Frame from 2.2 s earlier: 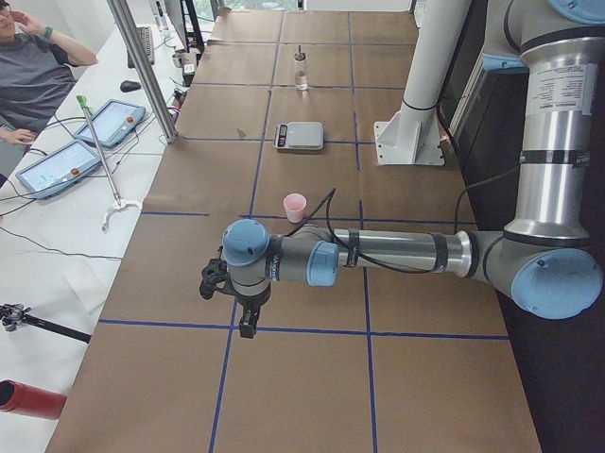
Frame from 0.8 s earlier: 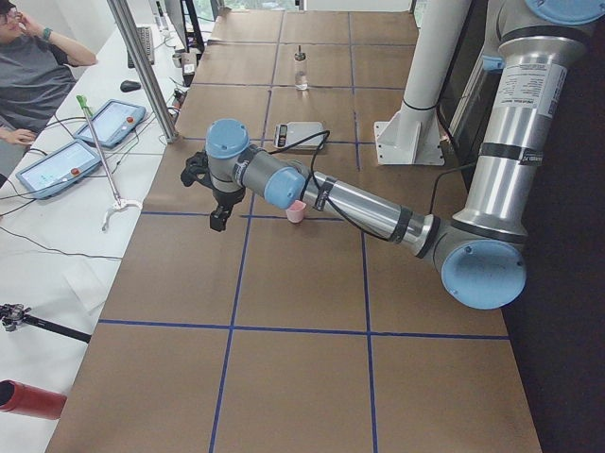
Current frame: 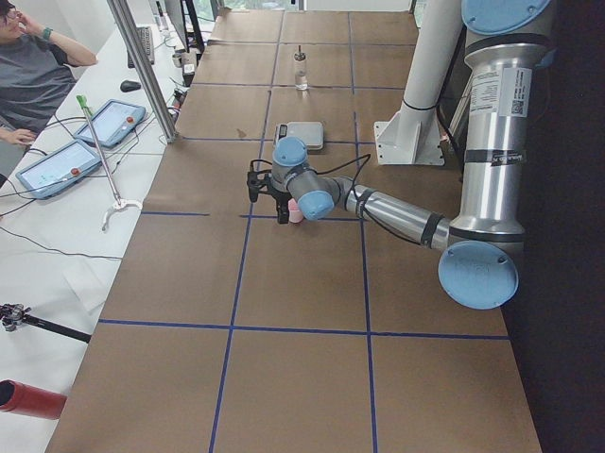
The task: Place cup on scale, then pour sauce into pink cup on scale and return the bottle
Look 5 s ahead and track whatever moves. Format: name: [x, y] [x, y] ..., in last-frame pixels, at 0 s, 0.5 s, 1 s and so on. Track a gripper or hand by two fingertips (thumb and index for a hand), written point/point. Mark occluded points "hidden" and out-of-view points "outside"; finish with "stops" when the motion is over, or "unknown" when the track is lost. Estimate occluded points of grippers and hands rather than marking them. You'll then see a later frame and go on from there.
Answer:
pink cup: [295, 208] [295, 208] [295, 207] [290, 194] [284, 181] [283, 161] [290, 125] [295, 117] [298, 122] stops
robot's left gripper: [282, 221]/[279, 197] [295, 224]/[290, 202] [299, 224]/[295, 202] [300, 223]/[297, 208] [298, 210]/[298, 209] [280, 159]/[280, 159] [291, 120]/[291, 119] [302, 122]/[302, 121] [304, 129]/[304, 128] [309, 127]/[303, 119] [311, 117]/[303, 101]

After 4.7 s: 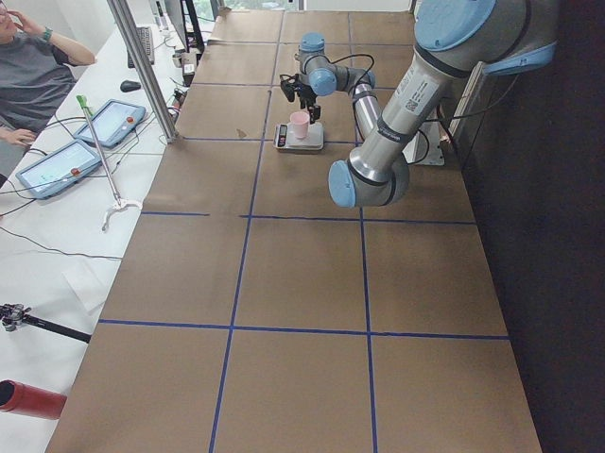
robot's left gripper: [312, 123]/[304, 110] [304, 115]/[296, 99] [279, 122]/[275, 103] [253, 148]/[256, 129] [223, 195]/[240, 178] [200, 228]/[223, 211] stops
robot's right gripper: [293, 3]/outside outside [309, 12]/[312, 6] [313, 36]/[315, 29] [311, 54]/[312, 45] [306, 67]/[306, 57] [303, 74]/[303, 63] [303, 77]/[303, 66] stops

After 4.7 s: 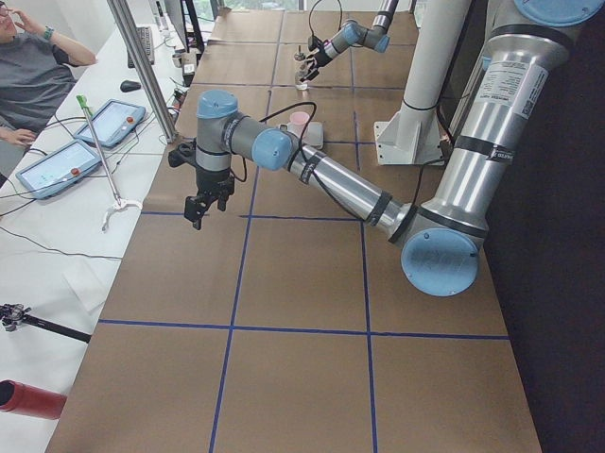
clear glass sauce bottle: [301, 71] [300, 67] [299, 64] [296, 61] [292, 59] [289, 58] [286, 59] [290, 68] [288, 74] [286, 77] [285, 79]
robot's left gripper: [198, 228]/[221, 211] [198, 227]/[221, 210] [199, 227]/[221, 210] [205, 244]/[228, 226] [222, 276]/[245, 255] [230, 289]/[253, 267] [237, 304]/[260, 281] stops
robot's right gripper: [302, 82]/[302, 70] [300, 80]/[300, 71] [299, 73]/[298, 64] [297, 70]/[293, 60] [292, 69]/[286, 57] [286, 65]/[280, 51] [286, 71]/[280, 57] [293, 78]/[287, 64] [288, 82]/[284, 69] [283, 86]/[280, 73] [281, 80]/[278, 70]

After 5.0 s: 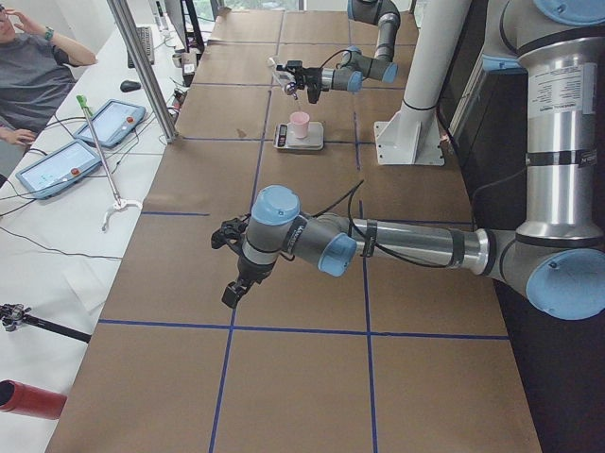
clear glass sauce bottle: [285, 79] [285, 79] [285, 79] [286, 81] [287, 82] [293, 69] [292, 57] [291, 57] [290, 59] [289, 61] [291, 63]
robot's left gripper: [232, 305]/[256, 283] [232, 305]/[256, 282] [231, 303]/[255, 281] [231, 301]/[255, 279] [230, 300]/[254, 278] [229, 296]/[254, 275] [229, 290]/[253, 269] [228, 286]/[253, 266] [227, 285]/[252, 265] [226, 282]/[251, 262] [225, 280]/[250, 261]
robot's right gripper: [281, 80]/[278, 70] [280, 77]/[278, 67] [281, 79]/[278, 69] [283, 87]/[280, 74] [287, 95]/[283, 80] [293, 81]/[289, 67] [292, 68]/[290, 55] [289, 60]/[288, 49] [287, 64]/[289, 55] [287, 70]/[289, 63] [290, 75]/[292, 68]

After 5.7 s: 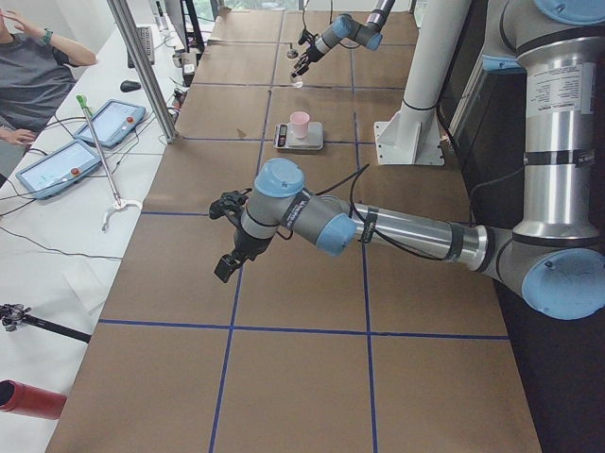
robot's left gripper: [224, 279]/[249, 260] [224, 279]/[249, 259] [223, 278]/[249, 259] [223, 278]/[249, 259] [223, 277]/[249, 258] [223, 277]/[249, 258] [224, 278]/[249, 258] [224, 278]/[250, 258] [225, 276]/[250, 257] [228, 281]/[253, 261] [243, 313]/[265, 287]
robot's right gripper: [294, 77]/[296, 69] [295, 78]/[297, 71] [297, 78]/[298, 70] [297, 78]/[298, 69] [298, 79]/[299, 68] [306, 81]/[307, 70] [322, 74]/[322, 62] [336, 62]/[337, 49] [328, 37]/[326, 25] [311, 13]/[307, 4] [304, 5]/outside

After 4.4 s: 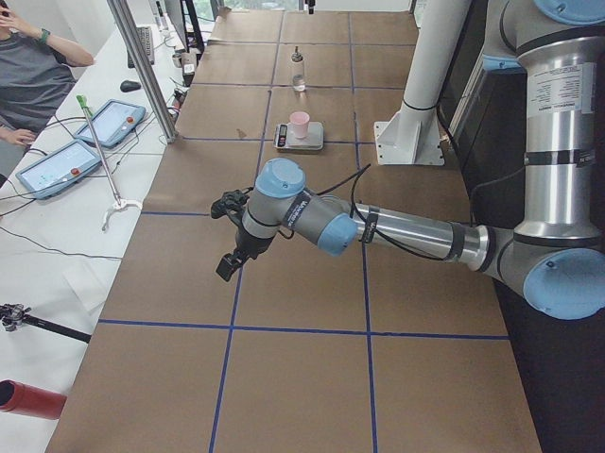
human hand on the right: [2, 23]/[0, 14] [3, 21]/[0, 22] [5, 19]/[0, 26] [7, 17]/[0, 23] [9, 14]/[0, 20] [12, 18]/[0, 24] [14, 23]/[0, 29] stops
robot's left gripper: [226, 278]/[252, 259] [241, 307]/[263, 282] [260, 340]/[278, 311] [261, 337]/[276, 305] [260, 332]/[275, 301] [259, 332]/[275, 300] [260, 333]/[273, 301] [263, 328]/[270, 294] [262, 324]/[268, 290] [261, 323]/[267, 289] [257, 321]/[265, 287]
robot's right gripper: [313, 16]/[309, 6] [304, 4]/outside [305, 12]/[302, 4] [306, 14]/[304, 6] [305, 11]/[304, 4] stops

